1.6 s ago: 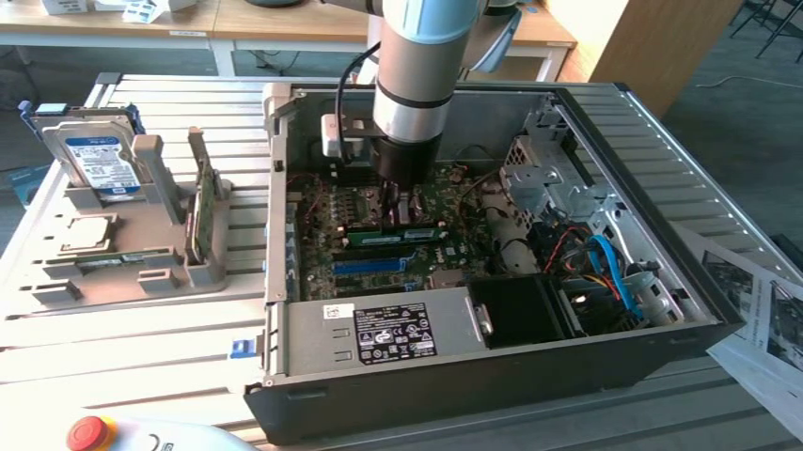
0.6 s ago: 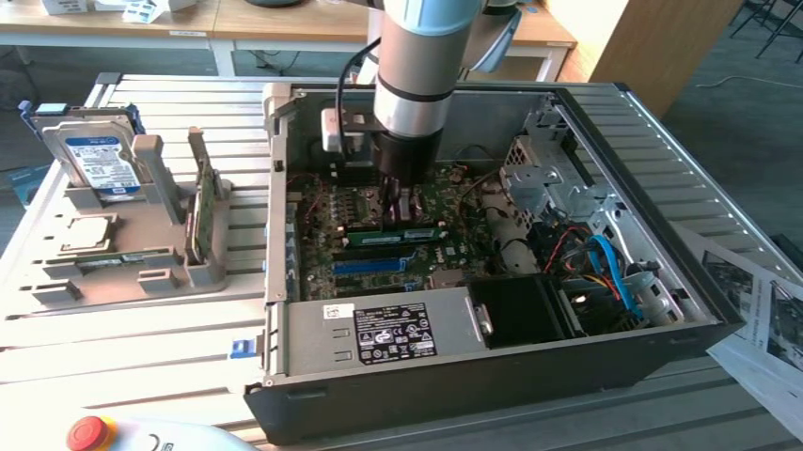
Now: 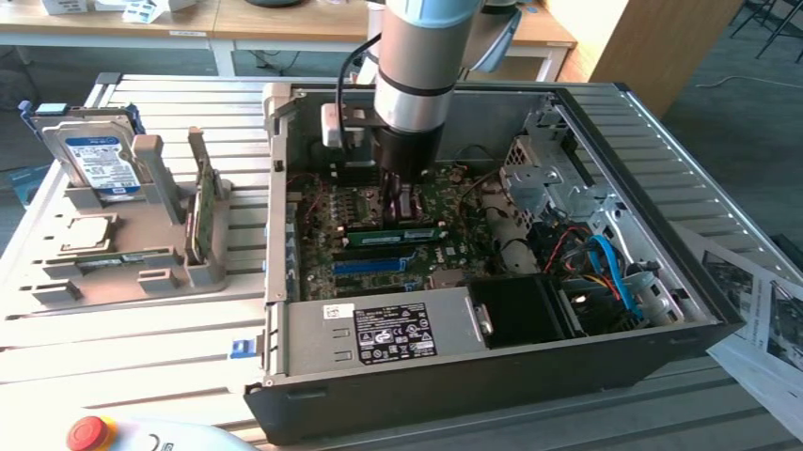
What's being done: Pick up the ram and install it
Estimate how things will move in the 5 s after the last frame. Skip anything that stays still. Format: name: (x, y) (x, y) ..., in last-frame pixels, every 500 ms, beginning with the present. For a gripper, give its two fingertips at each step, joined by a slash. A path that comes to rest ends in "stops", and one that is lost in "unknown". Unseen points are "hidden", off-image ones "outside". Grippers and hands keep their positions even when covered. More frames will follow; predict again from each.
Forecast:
gripper: (387, 227)/(387, 227) (387, 224)/(387, 224) (388, 220)/(388, 221) (388, 216)/(388, 217) (389, 212)/(389, 212) (389, 208)/(389, 209) (390, 205)/(390, 205) (390, 202)/(390, 202) (391, 199)/(391, 199) (391, 196)/(391, 196) (392, 192)/(392, 192)

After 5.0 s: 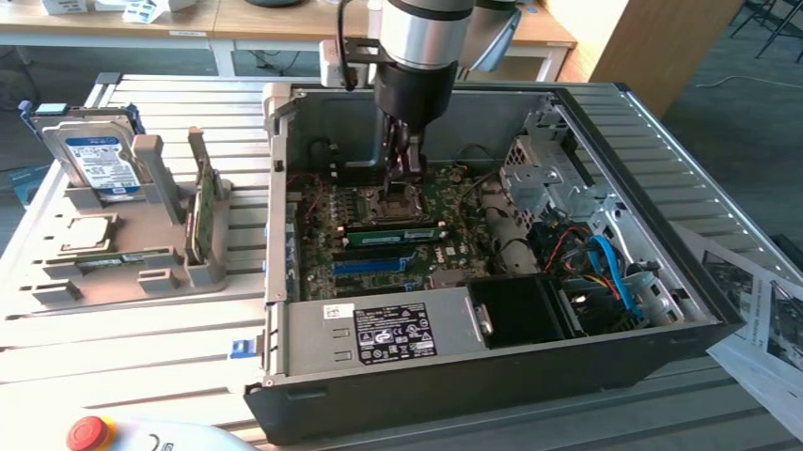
gripper: (392, 192)/(392, 192) (392, 188)/(393, 188) (393, 182)/(393, 183) (394, 177)/(394, 177) (395, 172)/(395, 172) (396, 168)/(396, 168) stops

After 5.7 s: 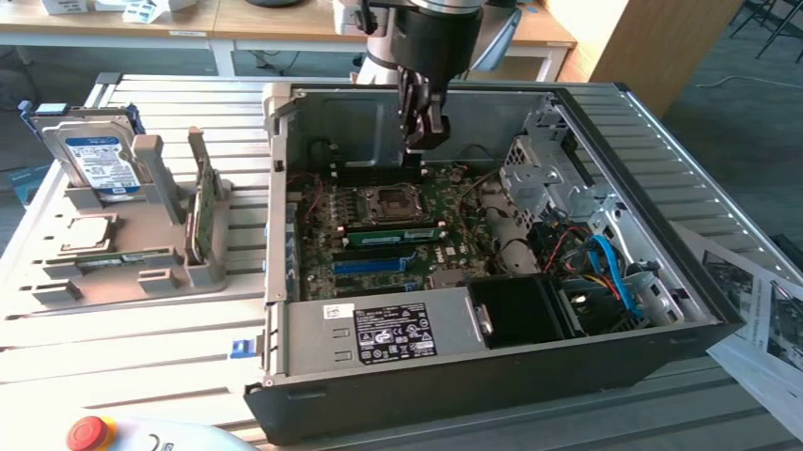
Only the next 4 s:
gripper: (407, 165)/(407, 166) (414, 165)/(414, 165) (420, 165)/(420, 165) (422, 165)/(422, 165) (422, 164)/(422, 165) (422, 161)/(422, 162) (423, 156)/(423, 157) stops

